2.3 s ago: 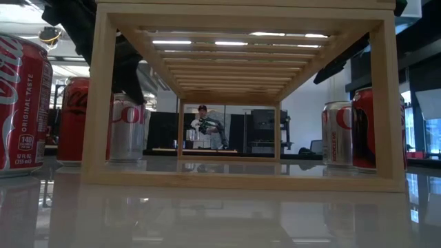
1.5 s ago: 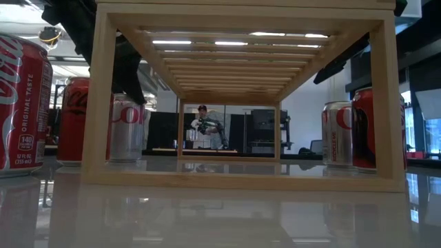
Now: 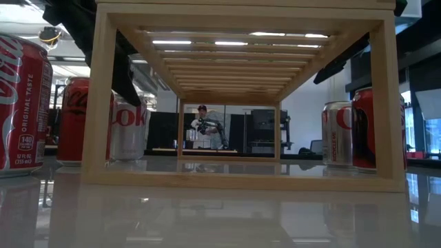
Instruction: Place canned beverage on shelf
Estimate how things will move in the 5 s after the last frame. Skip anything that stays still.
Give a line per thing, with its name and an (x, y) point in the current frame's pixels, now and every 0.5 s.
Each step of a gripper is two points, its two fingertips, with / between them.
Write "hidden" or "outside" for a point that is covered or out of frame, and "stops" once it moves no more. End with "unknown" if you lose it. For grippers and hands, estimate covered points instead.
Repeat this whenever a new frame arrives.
slatted wooden shelf: (243, 94) (243, 94) (243, 94) (243, 94) (243, 94) (243, 94) (243, 94) (245, 94) (254, 93) (259, 93) (259, 93)
robot's left gripper: (139, 106)/(138, 106) (139, 106)/(138, 106) (141, 105)/(140, 105) (137, 108)/(135, 108) (123, 114)/(123, 114) (128, 112)/(128, 111) (127, 112)/(129, 111) (135, 96)/(136, 91) (149, 47)/(152, 34) (165, 27)/(166, 7) (190, 19)/outside

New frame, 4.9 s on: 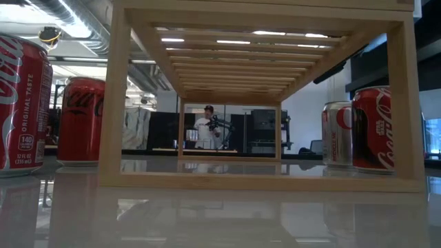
robot's left gripper: (186, 17)/outside (194, 33)/(197, 13) (190, 39)/(192, 23) (189, 40)/(192, 24) (190, 39)/(193, 23) (189, 40)/(192, 26) (189, 41)/(192, 26) (189, 41)/(192, 24) (190, 40)/(193, 23) (194, 33)/(197, 16) (181, 7)/outside

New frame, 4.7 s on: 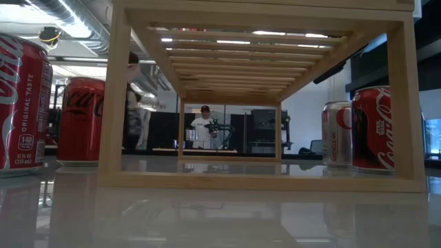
silver Diet Coke can: (194, 29) (194, 29) (194, 29) (194, 29) (197, 29) (204, 29) stops
robot's left gripper: (190, 24)/(193, 5) (173, 7)/outside (149, 51)/(149, 41) (162, 64)/(163, 58) (171, 58)/(173, 52) (180, 71)/(182, 66) (177, 73)/(179, 68) (180, 67)/(184, 63) (184, 63)/(187, 59) (177, 59)/(180, 56) (164, 47)/(166, 43)
robot's right gripper: (316, 71)/(307, 82) (316, 71)/(307, 82) (316, 71)/(307, 82) (316, 71)/(307, 82) (316, 71)/(307, 82) (316, 71)/(307, 82) (316, 71)/(307, 82) (316, 71)/(307, 82) (316, 71)/(307, 82) (317, 71)/(308, 82) (325, 72)/(315, 84)

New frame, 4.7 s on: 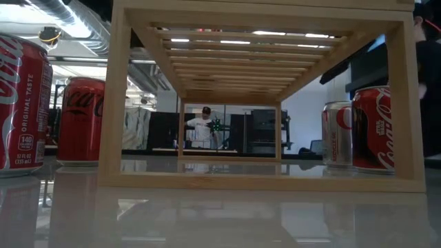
robot's right gripper: (324, 71)/(313, 83) (326, 72)/(315, 84) (331, 76)/(310, 81) (353, 90)/(319, 91) (344, 102)/(310, 98) (349, 113)/(314, 111) (347, 112)/(315, 111) (345, 111)/(313, 111) (342, 111)/(315, 111) (335, 109)/(319, 111) (325, 107)/(317, 111)

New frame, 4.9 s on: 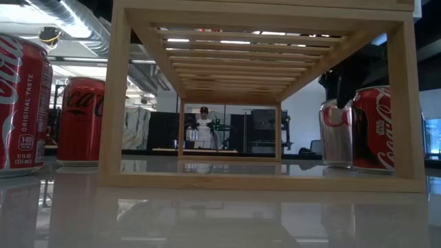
robot's right gripper: (328, 107)/(319, 112) (323, 106)/(315, 111) (322, 106)/(314, 111) (328, 106)/(316, 112) (337, 109)/(313, 111) (336, 109)/(313, 111) (338, 108)/(315, 111) (334, 107)/(319, 109) (337, 107)/(317, 111) (335, 108)/(316, 111) (331, 108)/(313, 110)

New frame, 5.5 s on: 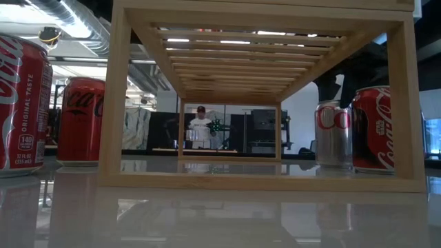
silver Diet Coke can: (333, 134) (333, 134) (334, 134) (335, 134) (334, 134) (334, 134) (334, 134) (334, 134) (334, 134) (334, 134) (341, 110)
robot's right gripper: (330, 107)/(313, 110) (331, 108)/(313, 110) (331, 107)/(314, 110) (332, 108)/(314, 110) (330, 108)/(313, 110) (332, 107)/(314, 110) (332, 107)/(312, 110) (329, 106)/(311, 110) (330, 120)/(311, 123) (327, 120)/(313, 123) (335, 96)/(319, 102)

